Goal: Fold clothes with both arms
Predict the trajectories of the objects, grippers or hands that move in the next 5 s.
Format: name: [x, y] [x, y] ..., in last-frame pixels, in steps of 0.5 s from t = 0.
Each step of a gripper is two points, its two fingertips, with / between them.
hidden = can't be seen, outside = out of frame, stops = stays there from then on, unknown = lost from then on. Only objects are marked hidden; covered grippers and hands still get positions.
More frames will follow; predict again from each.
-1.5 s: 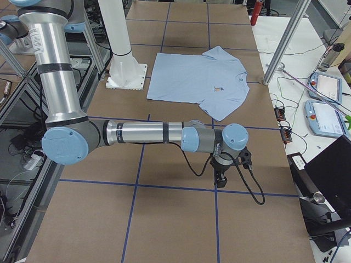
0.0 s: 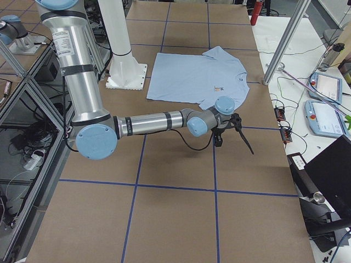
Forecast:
robot's left gripper: outside/[206, 2] outside/[207, 1] outside/[207, 2] outside/[207, 2] outside/[206, 2] outside/[206, 2] outside/[206, 2] outside/[205, 3] [209, 4]/[206, 7] [210, 22]/[208, 24] [214, 38]/[214, 41]
robot's right gripper: [213, 130]/[216, 144] [219, 115]/[219, 128] [221, 112]/[220, 124] [222, 114]/[221, 124] [220, 117]/[219, 125] [220, 118]/[220, 118] [221, 100]/[221, 100] [220, 87]/[220, 87] [220, 72]/[219, 79] [209, 61]/[207, 73] [197, 66]/[195, 78]

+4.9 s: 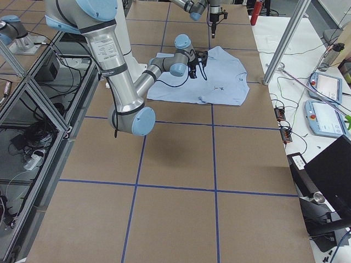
robot's left gripper: [213, 36]/[213, 39] [217, 44]/[216, 47] [217, 46]/[217, 49] [219, 47]/[219, 47] [217, 55]/[217, 55] [224, 60]/[224, 60] [219, 61]/[220, 63] [206, 56]/[207, 57] [194, 51]/[194, 51] [191, 51]/[192, 51] [191, 51]/[192, 51]
robot's right gripper: [198, 65]/[196, 77] [196, 67]/[194, 79] [195, 67]/[193, 79] [195, 68]/[192, 80] [193, 69]/[191, 81] [193, 71]/[191, 83] [194, 74]/[192, 86] [192, 76]/[189, 87] [170, 76]/[164, 86] [156, 87]/[150, 95] [155, 91]/[149, 99]

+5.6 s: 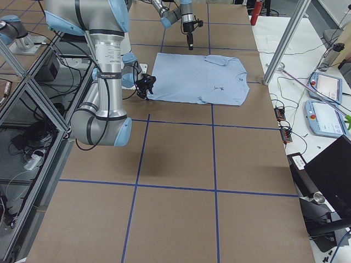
robot's left gripper: [191, 51]/[192, 51] [191, 51]/[192, 51] [185, 51]/[187, 51] [164, 57]/[166, 59] [156, 53]/[158, 57] [156, 53]/[157, 57] [156, 54]/[157, 57] [157, 56]/[157, 56] [158, 55]/[158, 55] [153, 53]/[153, 53] [149, 50]/[149, 50]
robot's right gripper: [152, 95]/[148, 100] [149, 97]/[148, 99] [150, 95]/[150, 95] [150, 94]/[150, 94] [150, 94]/[150, 94] [151, 95]/[150, 95] [151, 95]/[150, 95] [151, 94]/[150, 95] [151, 94]/[151, 95] [148, 95]/[148, 95] [148, 90]/[148, 90]

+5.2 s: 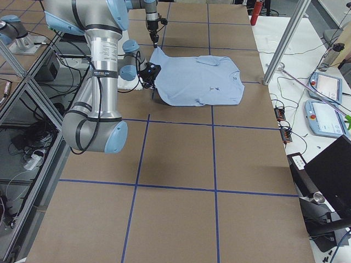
light blue t-shirt: [197, 80] [203, 80] [208, 80] [213, 79] stops
robot's left gripper: [155, 49]/[155, 49] [182, 48]/[182, 48] [202, 49]/[202, 49] [215, 48]/[215, 48] [221, 51]/[221, 51] [222, 52]/[222, 52] [222, 52]/[222, 52] [222, 51]/[223, 51] [220, 49]/[221, 49] [216, 46]/[217, 46] [216, 46]/[217, 46]
robot's right gripper: [154, 88]/[153, 89] [185, 89]/[185, 89] [213, 92]/[212, 92] [226, 93]/[226, 93] [232, 96]/[232, 97] [232, 98]/[232, 98] [233, 96]/[231, 99] [229, 93]/[226, 100] [207, 94]/[202, 102] [200, 95]/[194, 103] [198, 98]/[192, 106]

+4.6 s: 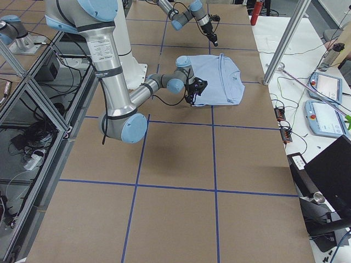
light blue t-shirt: [216, 81] [216, 81] [214, 81] [208, 83] [203, 85] [195, 87] [185, 90] [178, 91] stops
robot's left gripper: [216, 46]/[217, 46] [216, 46]/[217, 46] [216, 46]/[217, 46] [216, 46]/[217, 47] [215, 47]/[216, 47] [213, 49]/[214, 49] [207, 50]/[208, 50] [189, 55]/[191, 55] [181, 60]/[183, 61] stops
robot's right gripper: [199, 96]/[193, 104] [197, 98]/[191, 106] [196, 100]/[190, 107] [193, 103]/[193, 103] [182, 99]/[182, 99] [148, 93]/[148, 93] [134, 91]/[132, 94] [147, 83]/[140, 93] [160, 81]/[152, 91] stops

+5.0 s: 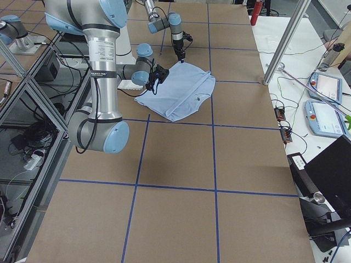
light blue t-shirt: [178, 91] [178, 91] [178, 91] [178, 91] [178, 91] [181, 88] [189, 86] [200, 85] [201, 85] stops
robot's left gripper: [180, 61]/[182, 63] [179, 60]/[182, 62] [179, 60]/[181, 62] [178, 61]/[180, 63] [179, 62]/[179, 62] [187, 58]/[187, 58] [209, 59]/[209, 59] [229, 66]/[229, 66] [236, 64]/[236, 64] [232, 59]/[233, 60] [223, 55]/[224, 56]
robot's right gripper: [161, 80]/[153, 91] [161, 79]/[154, 89] [161, 79]/[154, 89] [161, 79]/[154, 90] [161, 80]/[154, 90] [164, 80]/[156, 90] [166, 78]/[159, 89] [167, 76]/[160, 87] [169, 77]/[162, 87] [169, 81]/[162, 91] [168, 80]/[166, 89]

